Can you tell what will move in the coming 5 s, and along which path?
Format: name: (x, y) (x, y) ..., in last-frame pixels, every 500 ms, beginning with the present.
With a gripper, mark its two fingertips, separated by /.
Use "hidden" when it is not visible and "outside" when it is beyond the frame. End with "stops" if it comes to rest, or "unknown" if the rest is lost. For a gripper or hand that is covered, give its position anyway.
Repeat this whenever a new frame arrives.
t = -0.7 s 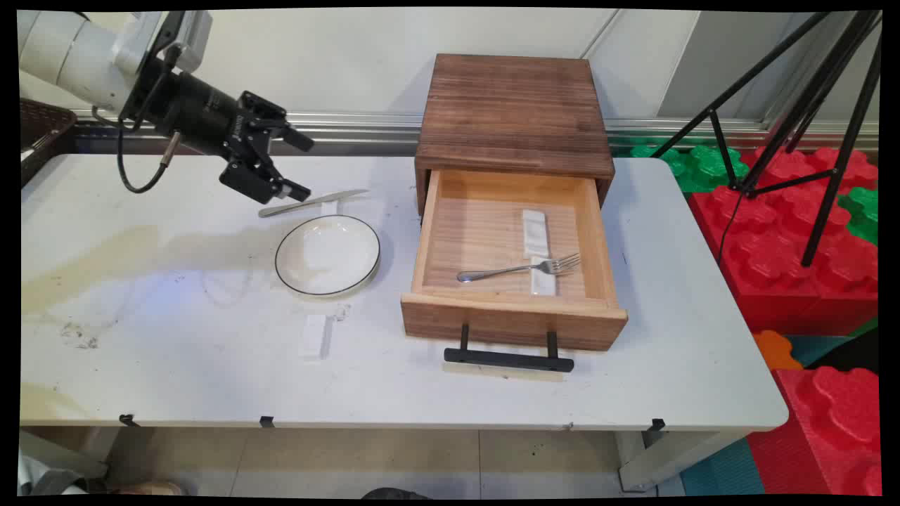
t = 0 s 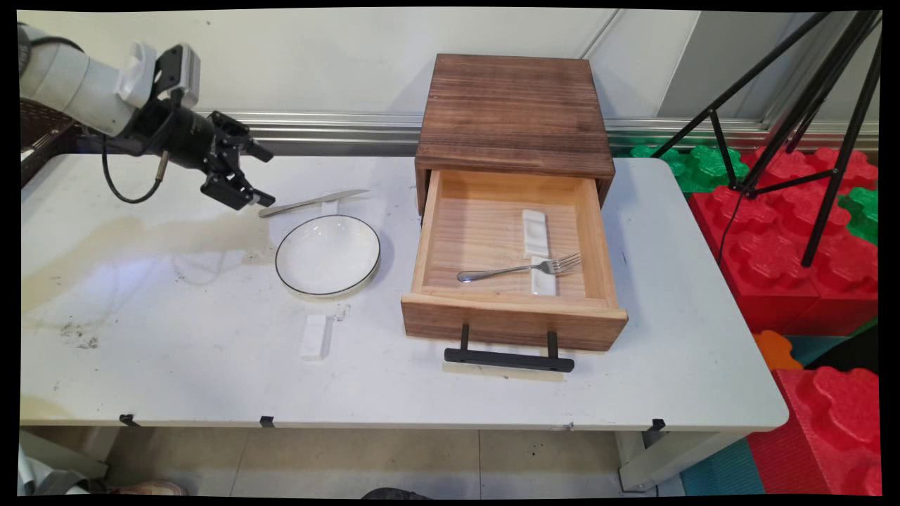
silver table knife: (314, 202) (314, 202) (314, 202) (314, 202) (314, 202) (314, 202) (315, 200) (312, 196) (309, 180) (316, 161) (346, 144)
robot gripper: (273, 201)/(271, 156) (277, 205)/(275, 162) (281, 209)/(279, 168) (286, 212)/(283, 173) (297, 213)/(295, 181) (308, 213)/(307, 189) (312, 205)/(312, 198) (309, 200)/(310, 193) (305, 186)/(307, 179) (311, 167)/(314, 160) (339, 151)/(342, 143)

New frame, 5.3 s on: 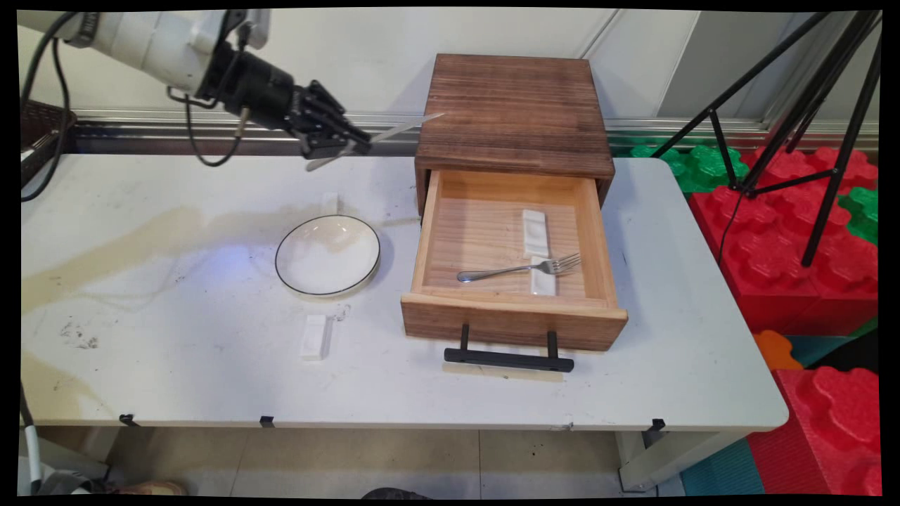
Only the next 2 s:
silver table knife: (375, 139) (440, 145) (487, 164) (512, 187) (518, 207)
robot gripper: (367, 146)/(370, 138) (430, 152)/(433, 144) (477, 172)/(480, 164) (504, 194)/(507, 186) (512, 212)/(514, 205)

